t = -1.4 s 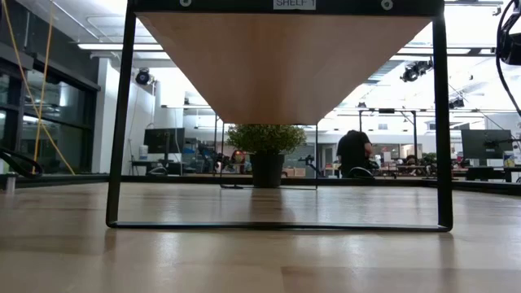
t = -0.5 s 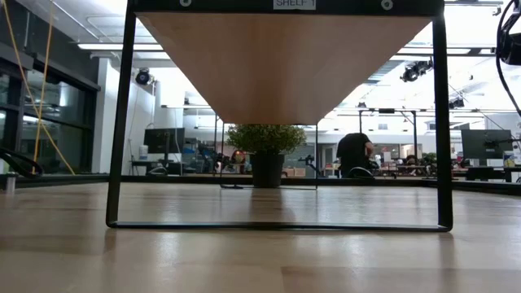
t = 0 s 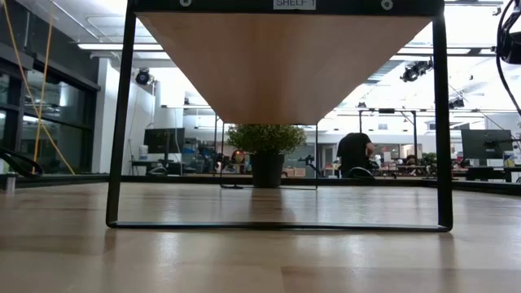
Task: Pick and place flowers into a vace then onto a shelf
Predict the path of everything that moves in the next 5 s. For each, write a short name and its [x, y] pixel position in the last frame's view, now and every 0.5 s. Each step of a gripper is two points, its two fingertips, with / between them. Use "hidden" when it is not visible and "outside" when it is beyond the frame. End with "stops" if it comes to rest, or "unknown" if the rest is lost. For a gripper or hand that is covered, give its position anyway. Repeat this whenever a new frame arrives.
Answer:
purple flowers with green stems: hidden hidden hidden hidden hidden hidden hidden hidden hidden [63, 7] [47, 13]

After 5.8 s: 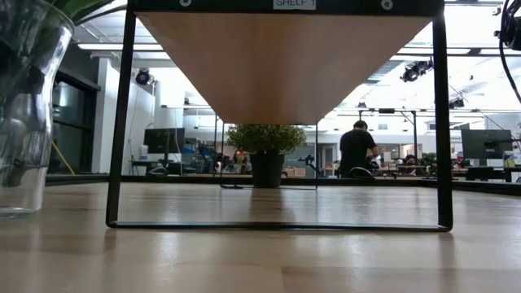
clear glass vase: [28, 104] [30, 91] [35, 60] [51, 26] hidden hidden hidden hidden hidden hidden hidden
purple flowers with green stems: [45, 20] [36, 27] [34, 20] hidden hidden hidden hidden hidden hidden hidden hidden
left gripper: [15, 63]/[37, 78] [24, 34]/[42, 50] outside outside outside outside outside outside outside outside outside

